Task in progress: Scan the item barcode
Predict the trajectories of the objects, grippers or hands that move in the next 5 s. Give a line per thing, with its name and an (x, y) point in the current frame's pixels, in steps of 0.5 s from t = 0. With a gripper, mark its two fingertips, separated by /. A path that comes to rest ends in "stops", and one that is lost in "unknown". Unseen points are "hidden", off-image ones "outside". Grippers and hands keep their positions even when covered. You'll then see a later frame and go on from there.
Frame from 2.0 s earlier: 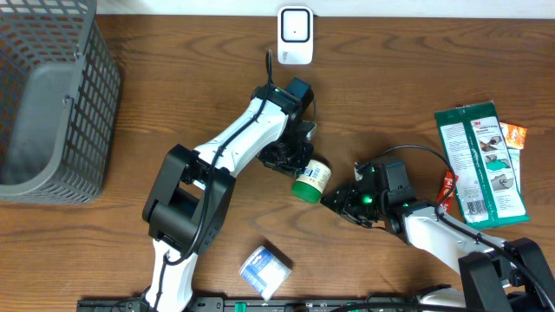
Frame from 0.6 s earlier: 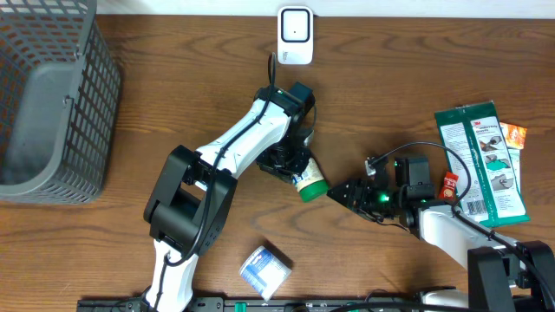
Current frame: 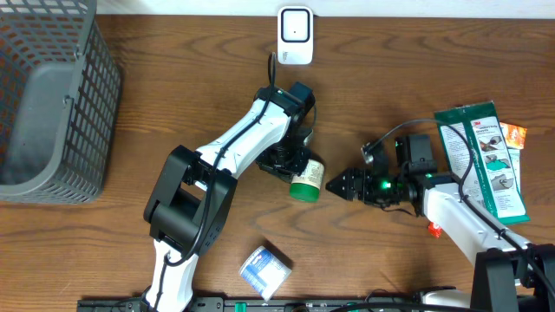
small jar with green lid: (307, 180) (310, 180) (311, 179) (312, 178) (315, 177) (318, 176) (323, 179) (340, 191) (351, 218) (350, 230) (361, 244)
robot's left gripper: (288, 181)/(289, 182) (292, 182)/(294, 182) (293, 180)/(295, 180) (298, 173)/(299, 174) (294, 175)/(296, 176) (299, 175)/(301, 175) (292, 157)/(300, 160) (272, 143)/(280, 144) (269, 114)/(276, 115) (264, 112)/(271, 112) (263, 114)/(271, 114)
robot's right gripper: (327, 187)/(348, 194) (310, 193)/(336, 194) (306, 187)/(336, 190) (298, 184)/(329, 187) (301, 180)/(332, 187) (304, 179)/(324, 184) (310, 184)/(326, 186) (337, 188)/(359, 187) (340, 226)/(362, 223) (334, 235)/(361, 231) (323, 202)/(363, 198)

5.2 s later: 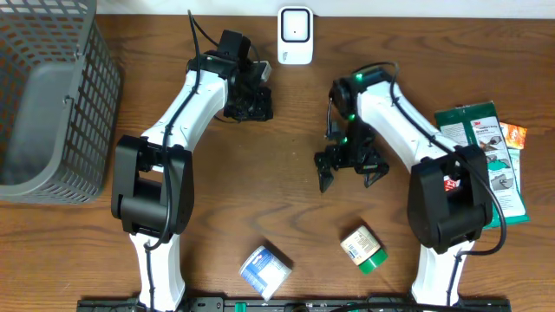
robot's left gripper: (263, 116)/(271, 116) (266, 130)/(267, 130) (276, 138)/(283, 140) (299, 174)/(328, 198) (326, 188)/(352, 220) (342, 203)/(367, 238) (347, 215)/(369, 252) (312, 175)/(337, 206) (267, 156)/(293, 170) (314, 191)/(333, 216) (321, 182)/(340, 209)
robot's right gripper: (325, 191)/(365, 187) (331, 182)/(370, 178) (380, 124)/(420, 131) (415, 119)/(454, 133) stops

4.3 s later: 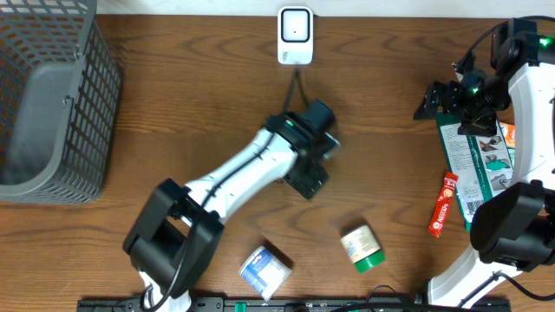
small jar with green lid: (362, 249) (364, 248) (366, 247) (366, 247) (363, 249) (359, 251) (365, 244) (352, 230) (338, 216) (325, 205) (314, 202)
robot's left gripper: (294, 174)/(316, 193) (328, 199)/(345, 228) (285, 152)/(311, 171) (260, 142)/(262, 143) (243, 131)/(247, 132) (238, 124)/(243, 126) (237, 124)/(244, 126) (237, 125)/(244, 126) (236, 127)/(244, 128) (253, 130)/(261, 131) (254, 133)/(262, 134)
robot's right gripper: (416, 117)/(456, 131) (417, 117)/(456, 131) (417, 112)/(456, 126) (410, 106)/(446, 121) (373, 184)/(373, 184) (373, 271)/(373, 271) (366, 291)/(366, 291) (376, 284)/(380, 285) (345, 248)/(351, 250) (341, 211)/(348, 215) (330, 206)/(338, 209)

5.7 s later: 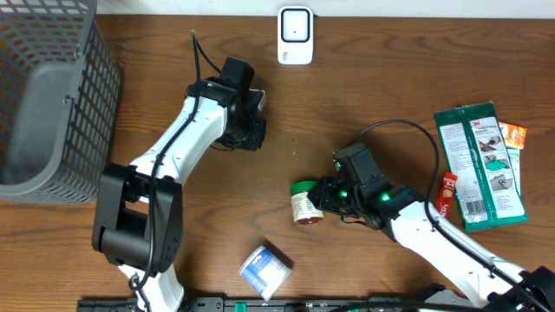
small jar with green lid: (306, 202) (308, 200) (311, 199) (315, 207) (319, 211) (327, 209) (329, 210) (327, 215) (330, 215) (334, 211) (342, 181)
robot's right gripper: (309, 196)/(318, 199) (309, 197)/(332, 203) (310, 198)/(342, 203) (286, 201)/(321, 207) (309, 207)/(349, 213) (308, 204)/(335, 207) (318, 193)/(347, 198) (316, 201)/(348, 208) (314, 209)/(341, 218) (323, 205)/(346, 213) (327, 175)/(352, 178)

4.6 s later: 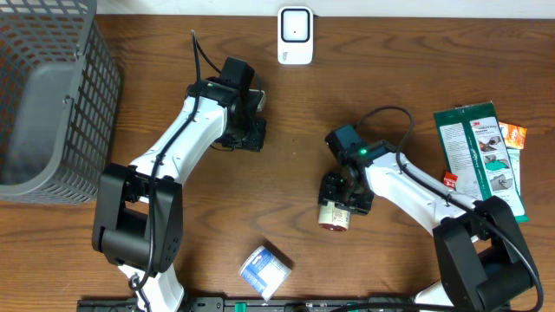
small jar with green lid: (335, 211) (344, 173) hidden hidden (358, 145) stops
robot's left gripper: (246, 143)/(261, 145) (247, 141)/(262, 143) (246, 130)/(261, 132) (248, 124)/(263, 126) (248, 122)/(263, 124) (249, 121)/(264, 124) (246, 121)/(266, 125) (305, 105)/(330, 118) (336, 115)/(364, 139) (339, 126)/(367, 141) (351, 132)/(380, 148)
robot's right gripper: (322, 203)/(346, 210) (331, 165)/(357, 169) (343, 130)/(369, 136) (346, 124)/(371, 131) (347, 128)/(371, 133) (330, 139)/(370, 138) (341, 126)/(387, 126) (430, 132)/(475, 152) (453, 145)/(481, 174) (442, 152)/(467, 181) (442, 152)/(467, 181)

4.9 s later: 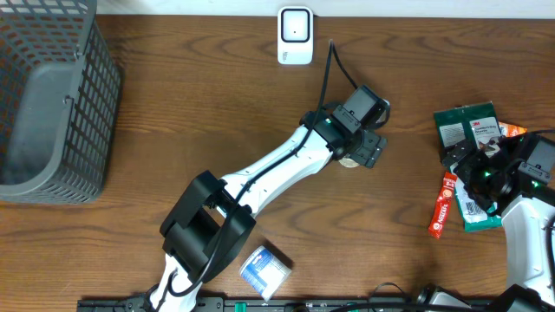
small jar with green lid: (354, 147) (354, 147) (354, 147) (354, 147) (354, 147) (354, 147) (354, 147) (353, 148) (353, 149) hidden (337, 92)
robot's left gripper: (350, 134)/(378, 149) (348, 127)/(376, 142) (347, 126)/(375, 141) (352, 123)/(381, 139) (349, 122)/(378, 138) (349, 128)/(377, 145) (346, 133)/(372, 148) (341, 135)/(371, 154) (344, 137)/(368, 153) (335, 126)/(357, 141) (332, 78)/(352, 97)

